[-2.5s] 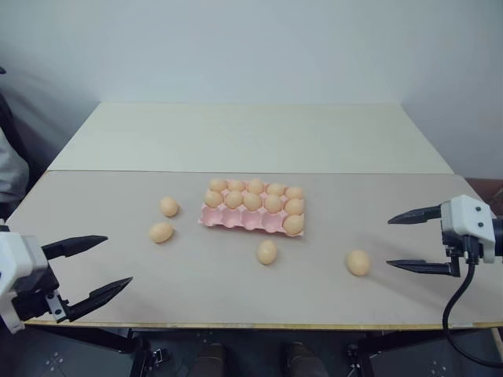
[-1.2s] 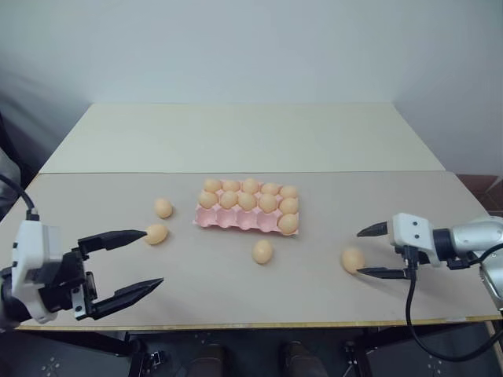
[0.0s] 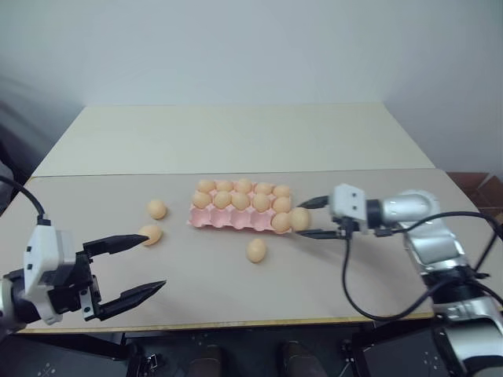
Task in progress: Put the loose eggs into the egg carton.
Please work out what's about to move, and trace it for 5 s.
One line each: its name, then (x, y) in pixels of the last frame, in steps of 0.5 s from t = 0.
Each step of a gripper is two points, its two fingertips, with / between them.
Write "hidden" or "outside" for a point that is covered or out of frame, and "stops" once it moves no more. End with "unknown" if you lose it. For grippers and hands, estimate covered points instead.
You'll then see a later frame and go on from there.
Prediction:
light brown egg: (299, 219) (271, 217) (262, 219) (260, 219) (259, 219) (261, 219) (261, 219) (260, 219) (258, 219) stops
light brown egg: (256, 251) (257, 251) (257, 251) (256, 250) (255, 250) (257, 251) (257, 251) (255, 247) (247, 231) (235, 213) (234, 216)
left gripper: (150, 237)/(167, 280) (148, 239)/(167, 281) (146, 241)/(167, 282) (138, 242)/(158, 283) (130, 243)/(150, 285) (127, 245)/(146, 287) (124, 248)/(144, 289) (124, 251)/(144, 291) (124, 250)/(144, 290) (123, 246)/(145, 286) (108, 249)/(134, 284)
right gripper: (296, 207)/(295, 232) (269, 198)/(267, 228) (260, 195)/(259, 229) (277, 206)/(277, 242) (293, 218)/(295, 256) (290, 225)/(293, 263) (259, 230)/(259, 266) (250, 230)/(251, 262) (242, 217)/(242, 245) (234, 196)/(232, 224) (250, 200)/(249, 234)

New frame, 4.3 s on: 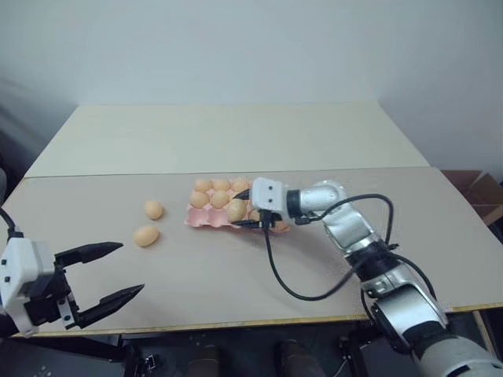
light brown egg: (145, 236) (141, 238) (142, 237) (144, 236) (144, 236) (144, 237) (160, 226) (198, 206) (206, 210) (214, 214) (218, 215)
left gripper: (123, 244)/(145, 284) (123, 249)/(145, 288) (86, 249)/(117, 278) (59, 244)/(98, 263) (106, 230)/(138, 245) (140, 224)/(162, 235) (165, 216)/(177, 224) (200, 194)/(211, 208) (178, 200)/(194, 217) (156, 206)/(177, 227) (131, 203)/(159, 218)
right gripper: (233, 198)/(231, 223) (235, 194)/(233, 226) (272, 210)/(273, 245) (301, 221)/(303, 260) (305, 218)/(304, 257) (311, 215)/(307, 255) (315, 213)/(310, 252) (315, 210)/(308, 249) (318, 211)/(310, 250) stops

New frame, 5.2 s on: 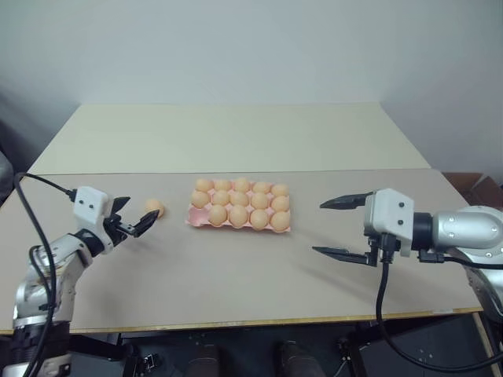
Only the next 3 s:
light brown egg: (155, 208) (157, 208) (159, 207) (180, 207) (194, 209) (199, 213) (196, 214)
left gripper: (130, 197)/(160, 210) (143, 199)/(169, 209) (156, 200)/(178, 207) (178, 200)/(198, 210) (191, 196)/(210, 211) (173, 203)/(191, 225) (140, 216)/(158, 244)
right gripper: (319, 207)/(312, 247) (321, 208)/(313, 248) (322, 209)/(314, 249) (323, 209)/(314, 250) (325, 210)/(314, 250) (329, 209)/(318, 249) (332, 207)/(321, 247)

